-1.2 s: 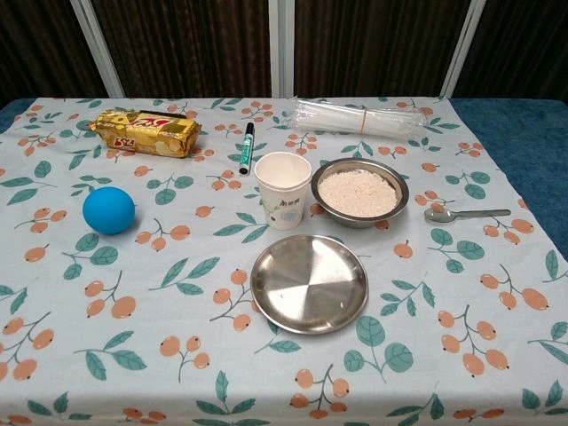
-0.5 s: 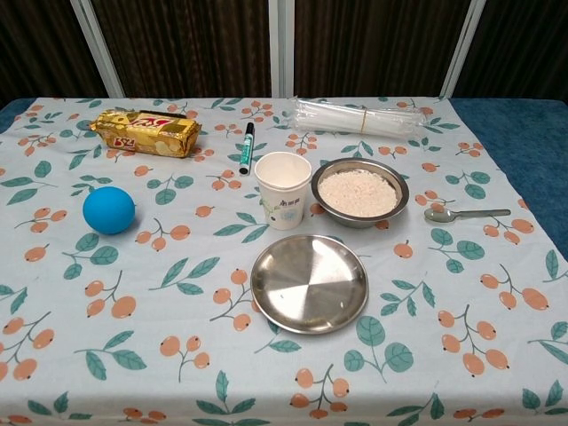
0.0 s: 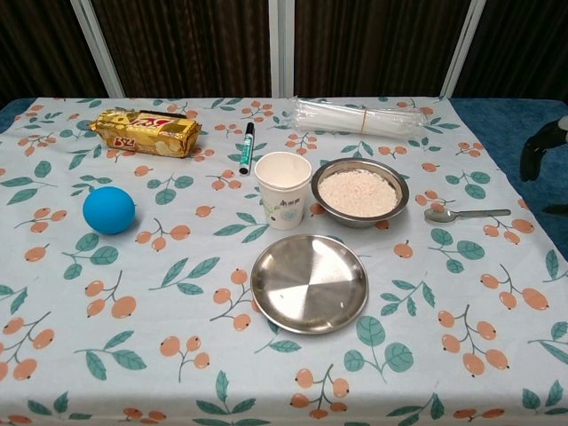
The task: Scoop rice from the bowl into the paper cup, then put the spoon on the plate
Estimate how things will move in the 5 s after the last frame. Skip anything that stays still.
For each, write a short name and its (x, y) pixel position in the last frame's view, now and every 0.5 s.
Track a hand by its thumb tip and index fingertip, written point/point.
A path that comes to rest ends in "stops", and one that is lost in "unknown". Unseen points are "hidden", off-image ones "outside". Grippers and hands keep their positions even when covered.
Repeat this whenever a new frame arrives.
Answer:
metal spoon: (464, 214) (464, 214) (464, 214) (461, 213) (480, 178) (440, 162) (388, 177) (379, 181) (387, 172) (363, 135) (325, 138)
five-fingered robot hand: (543, 210)/(527, 179) (500, 218)/(486, 197) (483, 220)/(472, 205) (477, 220)/(471, 209) (500, 182)/(493, 173) (463, 159)/(454, 153) (409, 169)/(401, 165) (401, 173)/(394, 169) (410, 165)/(403, 161) (386, 130)/(378, 125) (347, 128)/(338, 123)

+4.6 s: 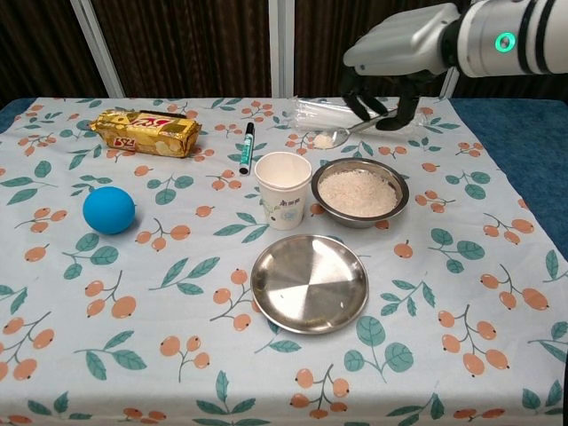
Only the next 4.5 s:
metal spoon: (352, 130) (318, 141) (293, 145) (296, 140) (291, 138) (299, 114) (326, 166) (313, 255) (306, 271) (306, 271)
five-fingered robot hand: (376, 125)/(367, 120) (340, 128)/(330, 124) (311, 122)/(302, 117) (309, 116)/(299, 114) (303, 115)/(292, 115) (316, 94)/(304, 92) (347, 160)/(335, 153) (339, 247)/(328, 238) (346, 239)/(296, 210) outside

